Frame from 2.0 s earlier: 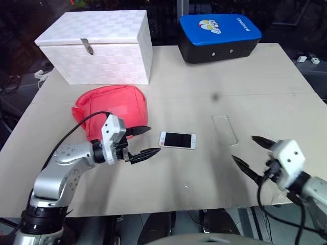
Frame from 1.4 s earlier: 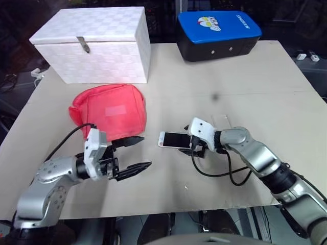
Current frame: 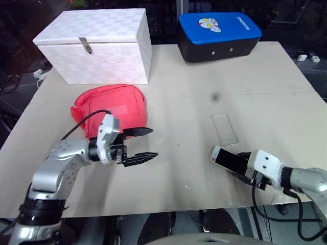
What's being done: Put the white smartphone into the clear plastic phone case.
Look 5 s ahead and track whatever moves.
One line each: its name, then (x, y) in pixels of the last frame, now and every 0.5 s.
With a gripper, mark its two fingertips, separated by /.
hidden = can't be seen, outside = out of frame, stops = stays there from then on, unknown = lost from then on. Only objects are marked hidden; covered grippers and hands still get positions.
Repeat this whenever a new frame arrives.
white smartphone: (232, 162) (231, 161) (234, 161) (234, 163) (234, 164) (234, 164) (234, 164) (234, 164) (234, 164) (217, 158) (200, 152)
clear plastic phone case: (225, 130) (225, 130) (225, 130) (225, 130) (224, 129) (208, 132) (174, 142) (184, 148) (182, 148) stops
left gripper: (153, 130)/(158, 154) (184, 125)/(186, 148) (212, 116)/(212, 138) (221, 117)/(219, 138) (222, 125)/(220, 138) (209, 138)/(207, 141) (180, 148)/(179, 151) (195, 146)/(195, 160) (168, 141)/(171, 161) (163, 142)/(167, 160) (158, 143)/(163, 160)
right gripper: (238, 154)/(231, 172) (237, 153)/(229, 172) (239, 154)/(232, 172) (258, 147)/(240, 167) (268, 151)/(245, 171) (262, 151)/(241, 172) (247, 148)/(231, 170) (243, 149)/(232, 171) (239, 154)/(227, 173) (220, 147)/(213, 167) (201, 141)/(199, 161)

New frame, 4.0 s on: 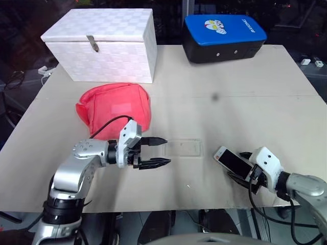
white smartphone: (234, 164) (217, 158) (200, 152) (190, 149) (186, 149) (186, 149) (186, 149) (182, 148) (179, 146) stops
left gripper: (168, 141)/(171, 161) (163, 142)/(167, 160) (158, 143)/(163, 160) (156, 144)/(162, 161) (156, 144)/(163, 161) (157, 146)/(162, 159) (157, 150)/(157, 152) (160, 148)/(160, 150) (161, 146)/(161, 148) (168, 139)/(168, 141) (175, 145)/(175, 147)
right gripper: (239, 154)/(227, 173) (220, 147)/(213, 167) (201, 141)/(199, 161) (189, 138)/(190, 158) (187, 139)/(186, 157) (189, 138)/(189, 155) (203, 140)/(203, 142) (201, 146)/(201, 148) (199, 144)/(199, 146) (202, 136)/(202, 138) (192, 138)/(192, 140)

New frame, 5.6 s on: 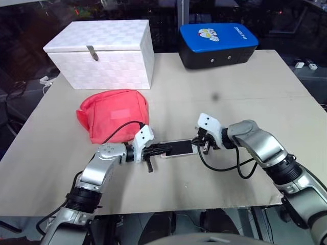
white smartphone: (179, 148) (178, 150) (178, 148) (178, 146) (180, 146) (181, 144) (182, 144) stops
clear plastic phone case: (179, 149) (178, 151) (178, 149) (178, 148) (180, 147) (181, 145) (182, 145) stops
left gripper: (172, 147)/(172, 149) (172, 148)/(172, 150) (173, 145)/(173, 147) (173, 143)/(173, 145) (154, 148)/(154, 150) (161, 147)/(161, 149) (163, 146)/(163, 148) stops
right gripper: (191, 141)/(191, 143) (192, 144)/(192, 146) (195, 146)/(195, 148) (198, 148)/(198, 150) (204, 140)/(204, 142) (199, 139)/(199, 141) (202, 138)/(202, 140) (205, 136)/(205, 138) (204, 134)/(204, 136) (203, 134)/(203, 136) (201, 136)/(201, 138)

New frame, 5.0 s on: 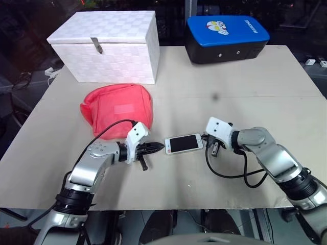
white smartphone: (184, 143) (183, 143) (182, 143) (180, 144) (180, 145) (180, 148) (180, 149) (181, 149) (183, 148) stops
left gripper: (165, 145)/(165, 147) (164, 144)/(164, 146) (172, 143)/(172, 145) (179, 142)/(179, 144) (176, 144)/(176, 147) (175, 149)/(175, 151) (174, 150)/(174, 152) (174, 150)/(174, 152) (176, 145)/(176, 147) (177, 142)/(177, 144) (177, 145)/(177, 147)
right gripper: (201, 136)/(201, 138) (201, 140)/(201, 142) (199, 141)/(199, 143) (193, 143)/(193, 145) (190, 145)/(190, 147) (186, 146)/(186, 148) (183, 147)/(183, 149) (184, 147)/(184, 149) (191, 146)/(191, 148) (199, 145)/(199, 147) (198, 146)/(198, 148)

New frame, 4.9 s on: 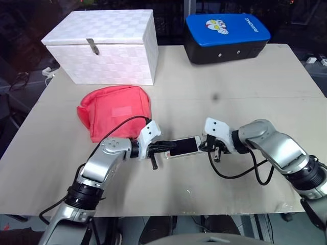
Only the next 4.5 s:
left gripper: (177, 144)/(177, 146) (176, 149)/(176, 152) (177, 151)/(177, 153) (175, 153)/(175, 155) (176, 153)/(176, 155) (180, 145)/(180, 147) (177, 146)/(177, 149) (176, 154)/(176, 156) (174, 151)/(174, 153) (171, 148)/(171, 150)
right gripper: (198, 146)/(198, 148) (200, 146)/(200, 148) (196, 147)/(196, 149) (192, 149)/(192, 151) (191, 145)/(191, 147) (193, 145)/(193, 148) (196, 146)/(196, 149) (199, 148)/(199, 150) (191, 150)/(191, 152) (190, 148)/(190, 150)

